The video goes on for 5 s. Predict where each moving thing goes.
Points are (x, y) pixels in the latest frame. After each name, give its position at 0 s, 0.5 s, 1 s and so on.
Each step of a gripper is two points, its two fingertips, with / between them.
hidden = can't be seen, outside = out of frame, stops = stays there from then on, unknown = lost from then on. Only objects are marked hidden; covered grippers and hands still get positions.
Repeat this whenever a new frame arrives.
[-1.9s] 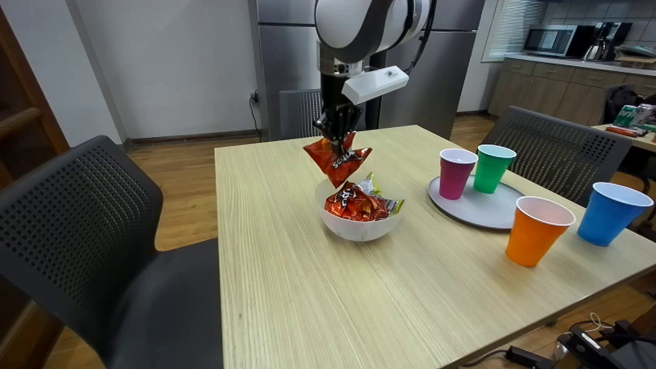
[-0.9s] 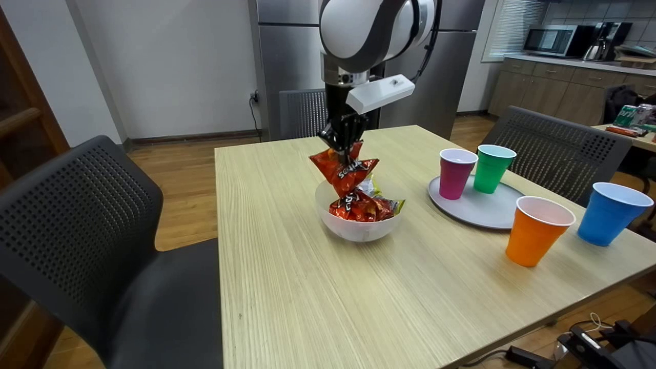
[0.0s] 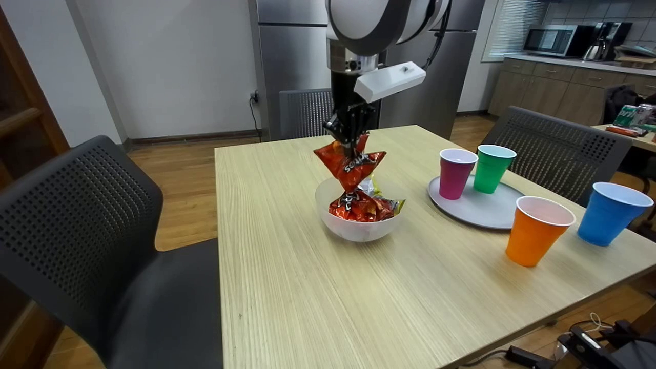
red chip bag: (350, 163) (355, 166) (360, 171) (364, 175) (365, 176) (366, 176) (371, 176) stops
gripper: (349, 155)/(349, 155) (354, 157)/(354, 157) (361, 161)/(361, 161) (364, 170)/(364, 170) (365, 170)/(364, 171) (371, 161)/(358, 172) (374, 151)/(351, 168) (371, 143)/(348, 160) (372, 130)/(348, 147) (384, 114)/(358, 129) (406, 108)/(378, 121)

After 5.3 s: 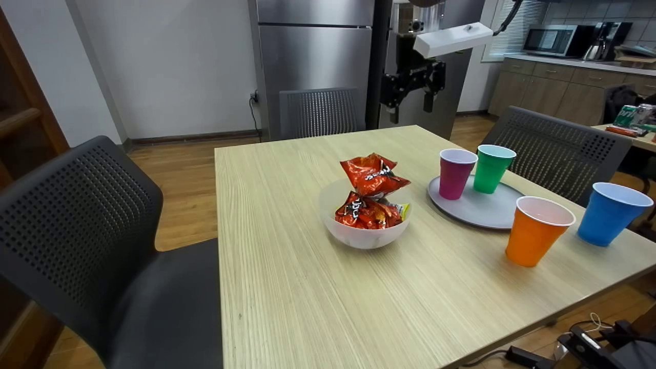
gripper: (424, 111)/(395, 122) (442, 119)/(411, 129) (458, 137)/(425, 145) (469, 147)/(436, 153) (469, 148)/(435, 154) (470, 149)/(436, 155) (482, 152)/(447, 159) (501, 159)/(464, 165) (525, 172)/(485, 178) (530, 184)/(489, 189) (532, 192)/(490, 196)

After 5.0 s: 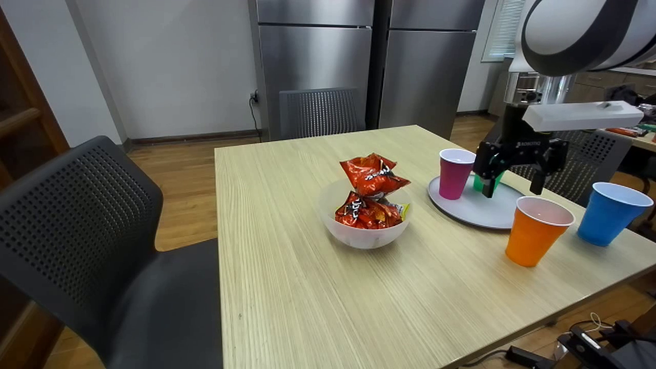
orange plastic cup: (536, 230) (536, 230) (536, 230) (535, 230) (531, 223) (522, 210) (509, 191) (496, 176) (494, 176) stops
gripper: (532, 192)/(490, 196) (537, 200)/(493, 205) (538, 213)/(498, 218) (525, 218)/(510, 219) (519, 217)/(517, 217) (512, 200)/(510, 200) (499, 178)/(497, 178) (484, 157)/(481, 157) (477, 157)/(475, 157) (480, 162)/(478, 162) (481, 168)/(479, 168)

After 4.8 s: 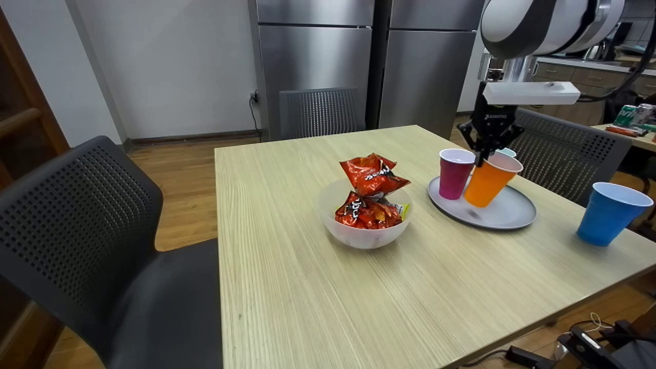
orange plastic cup: (490, 177) (491, 184) (492, 188) (487, 190) stops
gripper: (481, 166)/(479, 166) (481, 171)/(479, 171) (482, 176)/(480, 176) (488, 176)/(473, 176) (499, 162)/(462, 164) (508, 146)/(468, 146) (535, 143)/(492, 139) (573, 151)/(526, 143) (608, 163)/(556, 153) (624, 179)/(570, 166) (623, 184)/(571, 171)

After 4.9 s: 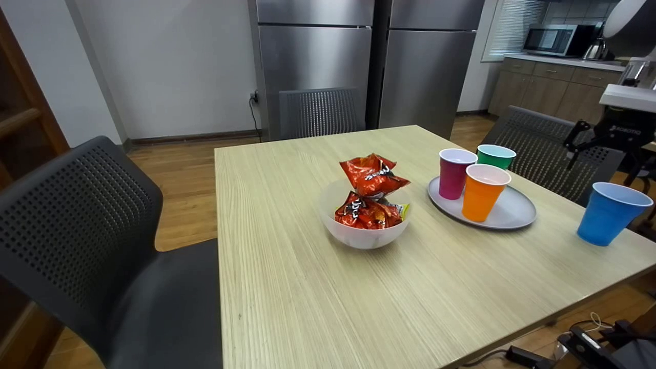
blue plastic cup: (611, 213) (611, 213) (611, 213) (604, 209) (597, 204) (585, 193) (569, 179) (550, 172) (534, 172) (526, 178) (523, 182)
gripper: (625, 184)/(572, 171) (617, 185)/(566, 173) (606, 193)/(564, 183) (589, 193)/(575, 190) (585, 189)/(582, 188) (574, 176)/(572, 176) (559, 161)/(557, 161) (537, 156)/(534, 156) (522, 156)/(520, 156) (514, 164)/(512, 163) (511, 167)/(509, 167)

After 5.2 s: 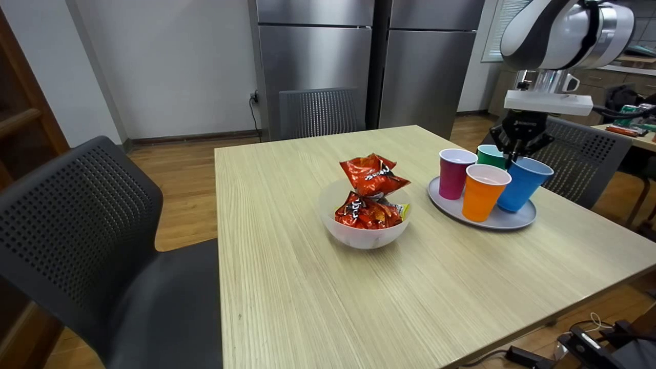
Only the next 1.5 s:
gripper: (510, 169)/(508, 168) (516, 170)/(500, 168) (526, 158)/(491, 153) (528, 139)/(490, 134)

